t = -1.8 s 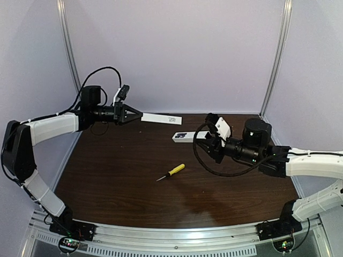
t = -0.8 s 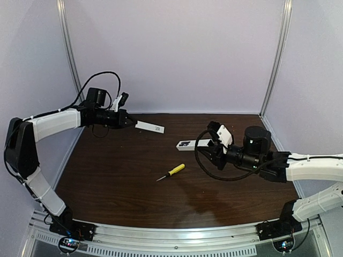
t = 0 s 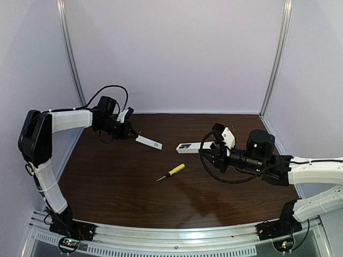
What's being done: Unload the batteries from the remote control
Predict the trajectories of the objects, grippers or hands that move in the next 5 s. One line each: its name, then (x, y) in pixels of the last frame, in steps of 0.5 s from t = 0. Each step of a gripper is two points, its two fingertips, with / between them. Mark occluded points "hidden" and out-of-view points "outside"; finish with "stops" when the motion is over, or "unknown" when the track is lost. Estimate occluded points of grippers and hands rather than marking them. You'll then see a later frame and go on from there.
white battery cover: (148, 142) (150, 145) (151, 152) stops
white remote control: (197, 148) (197, 148) (194, 150) (185, 160) (171, 175) (169, 181) (170, 184) (171, 184) (173, 191) stops
purple battery: (185, 146) (185, 146) (183, 149) (173, 160) (160, 176) (158, 182) (159, 185) (160, 185) (164, 187) stops
left gripper: (137, 138)/(138, 136) (137, 140)/(139, 137) (131, 139)/(138, 137) (127, 127)/(134, 124) (122, 125)/(130, 119) stops
right gripper: (200, 152)/(211, 146) (200, 152)/(211, 146) (198, 154)/(209, 148) (189, 163)/(200, 156) (175, 176)/(185, 168) (172, 182)/(181, 174) (173, 185)/(181, 177) (174, 186)/(183, 178) (180, 196)/(187, 187) stops

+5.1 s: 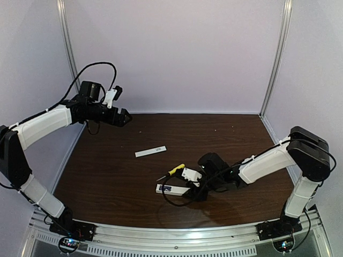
yellow-handled screwdriver: (172, 172) (172, 172) (172, 172) (172, 172) (172, 172) (172, 172) (172, 172) (172, 172) (172, 172) (176, 169) (182, 165)
left gripper: (123, 126)/(132, 119) (124, 126)/(132, 119) (121, 124)/(132, 116) (128, 132)/(140, 125) (148, 150)/(160, 146) (157, 164)/(170, 161) (159, 174)/(171, 170) (160, 178)/(170, 175) (162, 179)/(169, 175) (169, 175)/(173, 172) (175, 170)/(178, 167)
right gripper: (183, 196)/(189, 187) (186, 194)/(192, 185) (189, 187)/(197, 182) (188, 172)/(203, 182) (192, 166)/(206, 179) (194, 167)/(208, 181) (194, 173)/(208, 186) (193, 166)/(206, 179) (192, 163)/(205, 177) (197, 158)/(210, 172) (201, 152)/(213, 152)

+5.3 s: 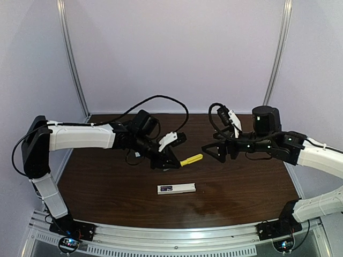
yellow-handled screwdriver: (185, 162) (186, 163) (186, 164) (187, 163) (187, 163) (187, 163) (187, 163) (190, 163) (194, 161) stops
left gripper: (178, 168)/(180, 164) (179, 168)/(180, 165) (178, 169)/(180, 166) (179, 168)/(181, 165) (180, 168)/(182, 165) (180, 168)/(182, 165) (180, 170)/(182, 165) (177, 177)/(176, 163) (168, 168)/(163, 163) (161, 178)/(156, 175) (161, 188)/(156, 183)
right gripper: (202, 148)/(214, 136) (198, 153)/(206, 143) (195, 161)/(199, 155) (190, 163)/(194, 158) (189, 164)/(192, 159) (189, 164)/(192, 160) (189, 164)/(192, 160) (191, 164)/(193, 160) (196, 162)/(197, 159) stops

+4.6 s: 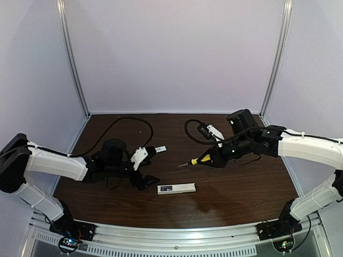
white remote control: (176, 188) (176, 188) (176, 188) (177, 189) (184, 190) (190, 188) stops
yellow-handled screwdriver: (196, 161) (197, 162) (197, 162) (198, 162) (202, 161) (203, 161) (203, 161) (204, 161) (206, 163) (208, 167) (208, 168)
purple battery: (167, 187) (167, 187) (167, 187) (167, 188) (174, 191) (180, 190) stops
left gripper: (160, 180)/(154, 178) (161, 190)/(156, 184) (164, 195)/(159, 186) (169, 197)/(164, 187) (178, 196)/(174, 187) (183, 193)/(178, 187) (180, 191)/(175, 187) (177, 189)/(171, 187) (176, 192)/(170, 190) (176, 197)/(170, 193) (176, 199)/(171, 193)
right gripper: (197, 162)/(199, 158) (198, 163)/(200, 159) (199, 163)/(201, 159) (200, 163)/(202, 159) (203, 162)/(205, 158) (204, 162)/(206, 158) (205, 162)/(207, 158) (206, 162)/(207, 158) (207, 164)/(209, 161) (209, 168)/(210, 164) (208, 169)/(209, 165)

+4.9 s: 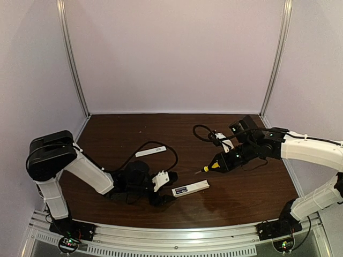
yellow-handled screwdriver: (208, 168) (208, 168) (207, 168) (207, 168) (207, 169) (204, 175) (201, 178) stops
left gripper: (176, 199)/(171, 194) (176, 198)/(172, 189) (177, 197)/(173, 188) (178, 195)/(174, 186) stops
right gripper: (208, 169)/(210, 165) (208, 169)/(209, 165) (208, 169)/(209, 165) (208, 169)/(209, 165) (207, 170)/(208, 167) (205, 175)/(205, 171) (203, 179)/(203, 175) (200, 181)/(200, 177) stops

